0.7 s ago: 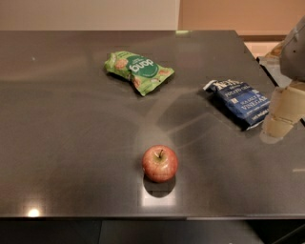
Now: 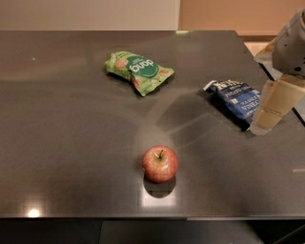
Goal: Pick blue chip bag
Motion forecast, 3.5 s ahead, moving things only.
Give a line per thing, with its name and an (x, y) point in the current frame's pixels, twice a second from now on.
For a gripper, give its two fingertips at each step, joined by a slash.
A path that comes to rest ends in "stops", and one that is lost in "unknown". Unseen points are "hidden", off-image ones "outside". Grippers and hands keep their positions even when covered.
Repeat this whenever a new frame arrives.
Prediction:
blue chip bag: (244, 102) (244, 102) (244, 102) (244, 102) (244, 102) (243, 101) (242, 98) (241, 97)
robot gripper: (257, 131)/(257, 58) (244, 120)/(250, 57) (243, 115)/(258, 59) (245, 112)/(269, 64) (240, 114)/(262, 71) (241, 119)/(257, 80) (254, 126)/(263, 89) (254, 124)/(260, 101)

